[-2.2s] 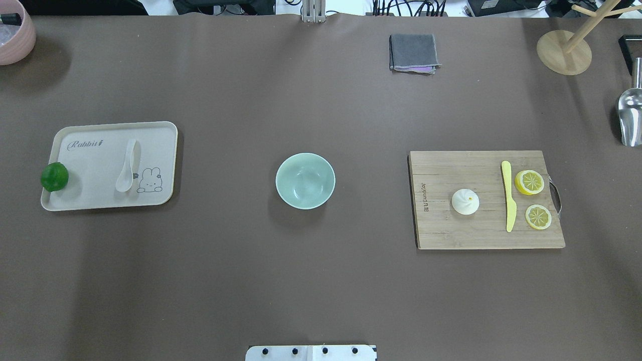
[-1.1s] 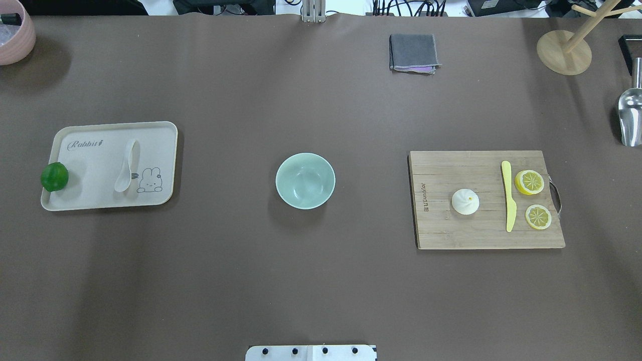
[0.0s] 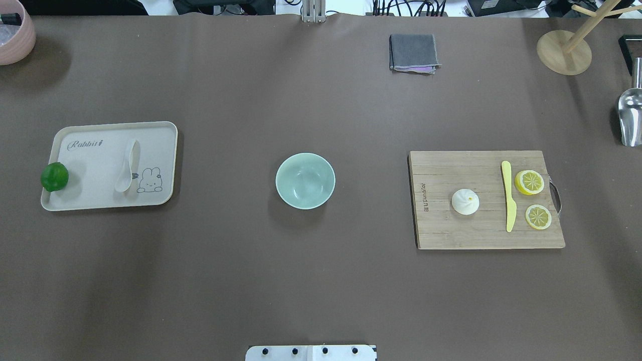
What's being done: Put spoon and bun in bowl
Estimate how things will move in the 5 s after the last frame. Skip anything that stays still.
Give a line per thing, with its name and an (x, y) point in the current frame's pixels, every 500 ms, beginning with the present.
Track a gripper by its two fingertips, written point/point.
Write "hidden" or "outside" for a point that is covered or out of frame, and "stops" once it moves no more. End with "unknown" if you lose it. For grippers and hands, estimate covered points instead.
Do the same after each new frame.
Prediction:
white steamed bun: (465, 202) (465, 202) (465, 202) (465, 202) (465, 202) (465, 202) (465, 202) (464, 202) (453, 201) (382, 185) (327, 180)
robot's left gripper: outside outside outside outside outside/(11, 140) (28, 149)/(67, 151) (39, 149)/(78, 150) (45, 145)/(84, 146) (54, 154)/(93, 155) (63, 162)/(101, 163) (79, 169)/(117, 169)
robot's right gripper: outside outside outside (616, 149)/outside (529, 166)/(567, 165) (478, 193)/(514, 191) (457, 197)/(490, 194) (448, 199)/(478, 196) (450, 197)/(456, 196) (383, 179)/(390, 179) (327, 173)/(332, 174)

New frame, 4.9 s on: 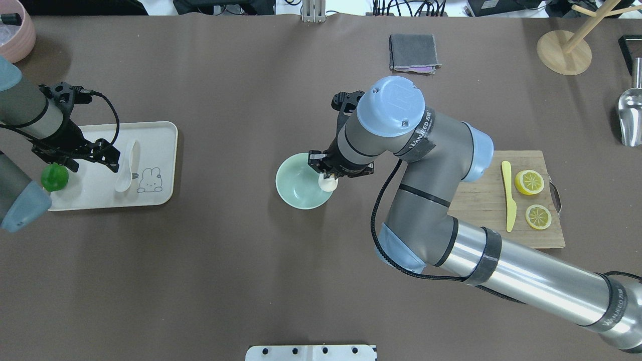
white steamed bun: (328, 180) (320, 181) (315, 184) (316, 179) stops
white soup spoon: (126, 167) (126, 167) (126, 167) (126, 167) (126, 167) (137, 162) (186, 154) (258, 163) (299, 170) stops
robot's left gripper: (76, 168)/(114, 169) (90, 174)/(128, 175) (90, 175)/(127, 176) (96, 172)/(132, 173) (110, 166)/(141, 167) (128, 165)/(136, 165) (179, 152)/(187, 152) (274, 160)/(283, 159) (284, 160)/(308, 157) (198, 142)/(238, 140) (22, 115)/(67, 129)
robot's right gripper: (331, 173)/(336, 174) (313, 174)/(323, 175) (302, 162)/(335, 169) (349, 145)/(387, 152) (373, 142)/(410, 148) (394, 142)/(432, 149) (449, 147)/(487, 150) (509, 148)/(546, 146) (523, 150)/(561, 148) (565, 142)/(603, 139) outside

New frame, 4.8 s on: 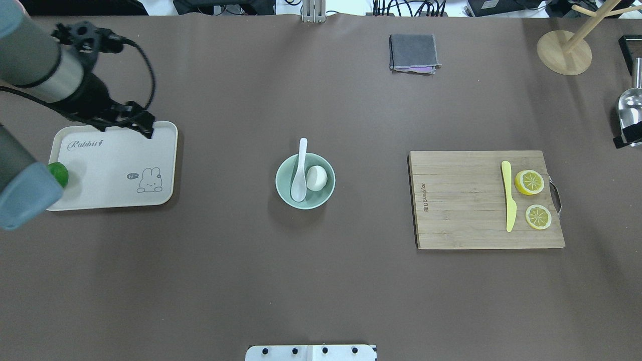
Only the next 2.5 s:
robot's left gripper: (102, 126)/(145, 133) outside outside outside outside outside
robot's right gripper: (616, 144)/outside outside outside outside outside outside

